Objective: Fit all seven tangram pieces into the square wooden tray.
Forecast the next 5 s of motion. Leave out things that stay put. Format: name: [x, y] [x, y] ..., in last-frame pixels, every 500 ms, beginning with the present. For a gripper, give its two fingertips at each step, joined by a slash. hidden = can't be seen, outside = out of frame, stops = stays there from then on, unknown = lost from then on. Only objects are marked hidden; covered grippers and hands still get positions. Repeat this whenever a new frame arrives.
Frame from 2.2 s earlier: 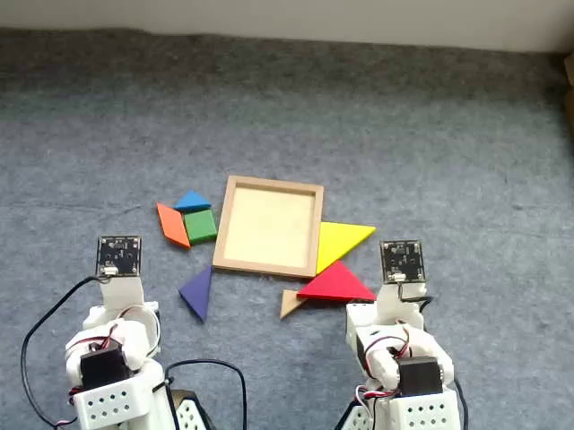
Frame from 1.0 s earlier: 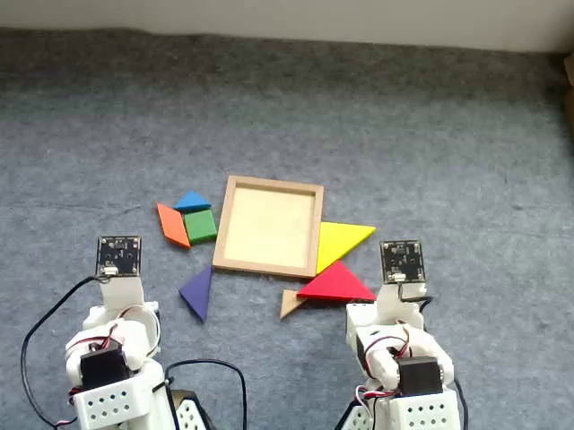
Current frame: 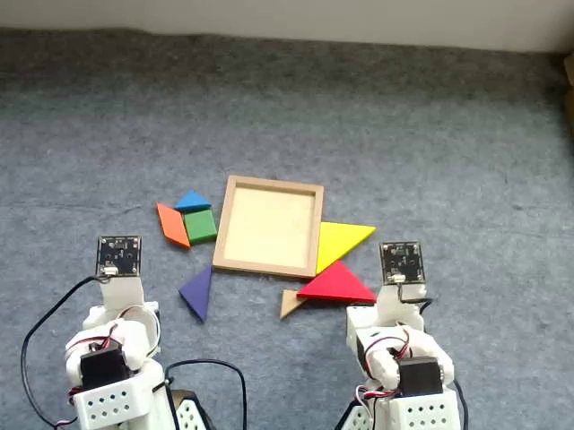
large yellow triangle: [338, 241] [338, 241] [338, 241] [338, 241] [338, 247] [339, 252] stops
large red triangle: [337, 286] [337, 286] [337, 286] [337, 286] [339, 290] [342, 293] stops
right gripper: [377, 311]/[384, 311] [396, 260]/[403, 257] [391, 250]/[398, 253] [351, 240]/[358, 243] [364, 242]/[375, 245] [377, 245]/[392, 248] [384, 246]/[406, 250] [366, 245]/[401, 249] [347, 248]/[378, 253] [332, 246]/[366, 264] [323, 245]/[359, 264]

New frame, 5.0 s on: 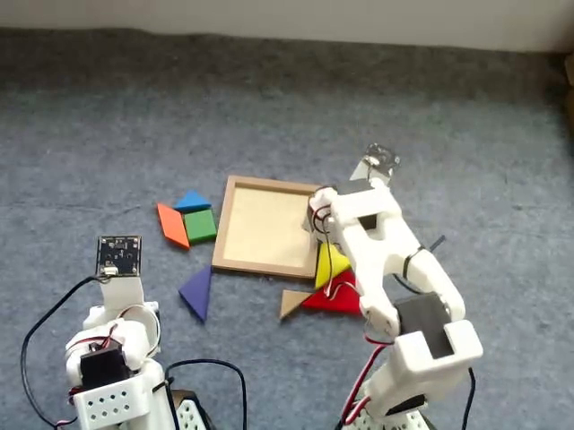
large yellow triangle: [338, 256] [340, 255] [345, 252] [353, 234] [318, 226] [299, 228] stops
right gripper: [323, 245]/[359, 264] [324, 245]/[358, 262] [327, 247]/[357, 261] [336, 231]/[366, 240] [302, 229]/[332, 227] [282, 230]/[312, 228] [279, 228]/[313, 229] [279, 226]/[318, 225] [302, 254]/[342, 245] [333, 294]/[362, 271] [345, 313]/[365, 282]

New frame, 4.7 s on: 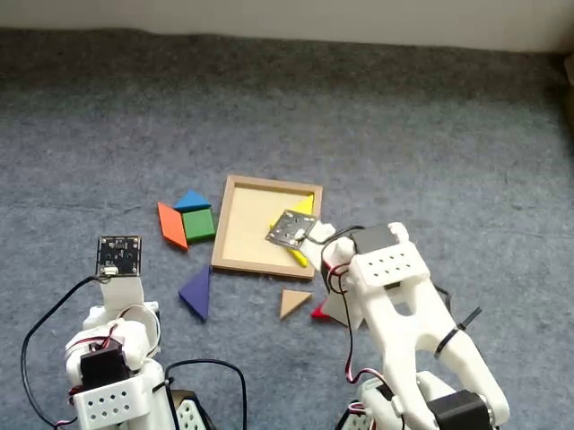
large red triangle: [352, 304] [352, 304] [352, 304] [351, 303] [349, 303] [344, 301] [341, 300] stops
right gripper: [344, 309]/[366, 279] [345, 315]/[365, 284] [346, 321]/[363, 289] [345, 319]/[361, 288] [345, 316]/[361, 286] [350, 308]/[365, 279] [347, 303]/[361, 273] [330, 301]/[343, 270] [334, 309]/[345, 277] [337, 317]/[347, 282] [337, 318]/[349, 283]

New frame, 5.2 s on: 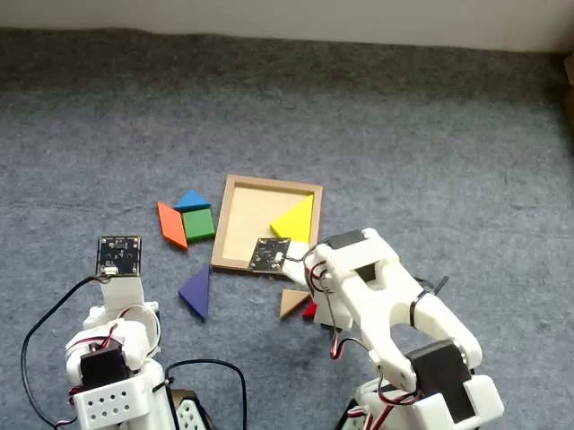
large red triangle: [339, 299] [341, 297] [330, 289] [331, 291] [332, 294] [335, 301] [338, 310] [343, 320] stops
right gripper: [335, 316]/[349, 283] [335, 309]/[349, 280] [334, 300]/[347, 276] [331, 290]/[350, 266] [329, 283]/[353, 260] [334, 286]/[362, 268] [338, 292]/[368, 276] [340, 302]/[369, 284] [332, 320]/[360, 299] [329, 328]/[356, 305] [331, 329]/[355, 307]

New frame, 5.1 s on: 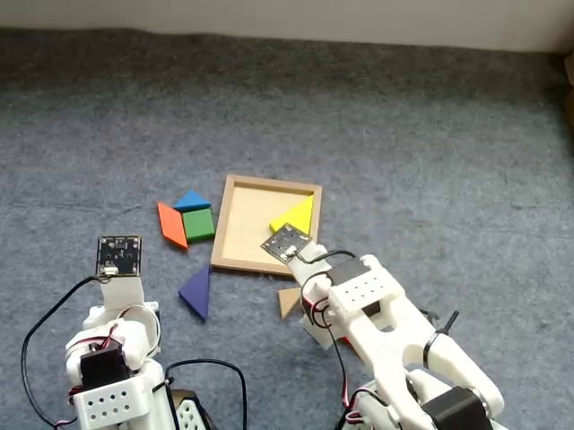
large red triangle: [344, 323] [344, 323] [342, 326] [342, 327] [342, 327] [342, 327] [341, 325] [340, 326] [333, 314] [317, 278] [287, 245]
right gripper: [332, 329]/[355, 307] [333, 330]/[355, 310] [331, 332]/[355, 309] [326, 328]/[354, 305] [331, 335]/[358, 311] [333, 339]/[359, 314] [331, 337]/[354, 312] [330, 335]/[350, 311] [323, 322]/[343, 298] [309, 287]/[326, 262] [281, 255]/[292, 230]

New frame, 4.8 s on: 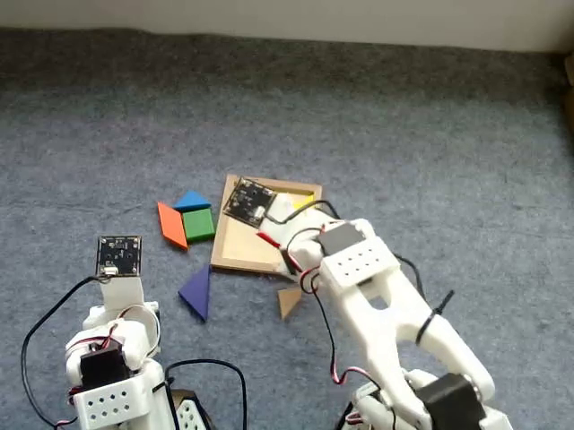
large red triangle: [300, 245] [277, 243] [270, 240] [269, 239] [267, 241] [267, 248] stops
right gripper: [292, 254]/[309, 229] [272, 255]/[281, 229] [266, 252]/[274, 225] [264, 252]/[277, 223] [264, 256]/[280, 228] [268, 261]/[279, 231] [287, 268]/[310, 250] [300, 276]/[333, 269] [291, 288]/[324, 287] [277, 287]/[310, 292] [277, 293]/[307, 300]

